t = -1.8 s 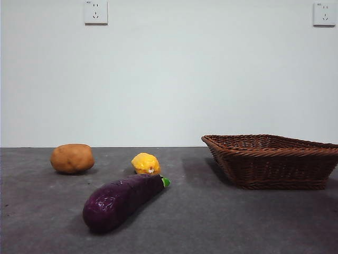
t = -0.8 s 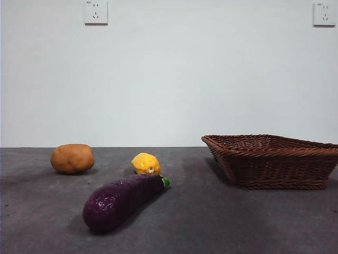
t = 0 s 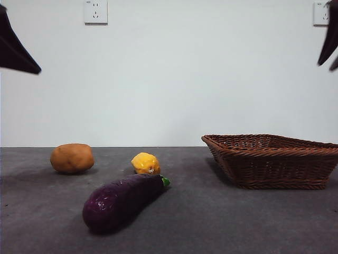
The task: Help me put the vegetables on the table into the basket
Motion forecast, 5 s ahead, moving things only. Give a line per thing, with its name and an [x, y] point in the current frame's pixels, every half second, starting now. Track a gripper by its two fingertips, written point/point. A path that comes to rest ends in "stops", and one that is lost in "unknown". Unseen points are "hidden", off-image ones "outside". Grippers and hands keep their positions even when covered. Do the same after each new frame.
brown wicker basket: [273, 161] [273, 161] [273, 159] [284, 105] [292, 64] [293, 62] [293, 62] [293, 66] [269, 67] [267, 64] [269, 68]
yellow corn cob: [146, 164] [146, 164] [146, 164] [146, 164] [146, 164] [146, 164] [147, 156] [155, 83] [207, 42] hidden hidden
left gripper: [38, 72]/[40, 71] [65, 102]/[67, 100] [80, 100]/[83, 98] [102, 102]/[118, 96] [120, 115]/[150, 106] [124, 157]/[167, 148] [127, 161]/[165, 159] [143, 80]/[169, 83] [191, 44]/[224, 38] [171, 59]/[215, 31] [84, 102]/[134, 84]
right gripper: [319, 65]/[331, 71] [277, 114]/[322, 128] [288, 146]/[312, 149] [313, 87]/[327, 89] [333, 42]/[337, 43] [335, 40]/[337, 41] [336, 40]/[337, 41] [337, 41]/[337, 42] [298, 47]/[306, 47] [295, 42]/[303, 42] [296, 46]/[305, 46]

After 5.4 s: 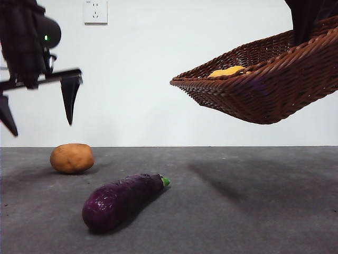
brown wicker basket: [271, 72] [270, 73] [270, 74] [270, 75] [267, 69] [262, 61] [261, 60] [263, 63] [283, 73] [304, 81] [307, 79]
yellow corn cob: [230, 79] [229, 80] [231, 82] [232, 83] [232, 83] hidden hidden hidden hidden [277, 88] [282, 87]
brown potato: [72, 159] [72, 159] [72, 159] [85, 139] [145, 79] [198, 39] [209, 48] [222, 57] [250, 65] [279, 71] [288, 69]
left gripper: [16, 136]/[71, 125] [39, 142]/[87, 129] [48, 164]/[92, 149] [70, 153]/[103, 138] [136, 96]/[164, 78] [188, 59]/[223, 40] [194, 58]/[237, 35] [156, 22]/[201, 10] [116, 72]/[168, 71] [98, 161]/[156, 161] [98, 197]/[145, 199]
right gripper: [297, 49]/[306, 49] [294, 52]/[303, 51] [294, 53]/[302, 52] [294, 53]/[302, 52] [292, 49]/[301, 48] [289, 43]/[298, 43] [287, 42]/[296, 41] [289, 42]/[298, 41] [312, 51]/[317, 50] [337, 59]/[337, 59] outside

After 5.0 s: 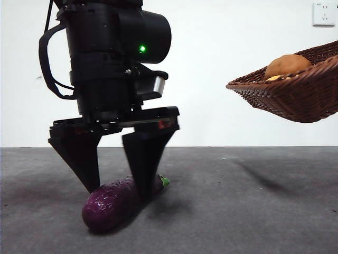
brown wicker basket: [307, 79] [306, 79] [268, 73] [227, 58] [237, 61] [261, 99] [259, 149] [258, 162] stops
yellow corn cob: [282, 87] [280, 87] [234, 85] hidden hidden [220, 108] [222, 146] [222, 157] stops
brown potato: [288, 69] [285, 69] [233, 67] [181, 58] hidden [216, 93] [222, 134] [223, 145] stops
purple eggplant: [124, 202] [129, 166] [177, 18] [211, 0] hidden hidden [252, 137] hidden hidden hidden hidden
left gripper: [97, 198]/[146, 200] [115, 158]/[135, 164] [156, 19]/[185, 12] outside [182, 19]/[248, 0] outside outside outside outside outside outside
right gripper: outside outside [296, 51]/[304, 50] [250, 38]/[259, 37] [261, 40]/[269, 40] [282, 81]/[289, 81] [279, 135]/[286, 135] [293, 101]/[307, 104] [314, 23]/[337, 29] outside outside

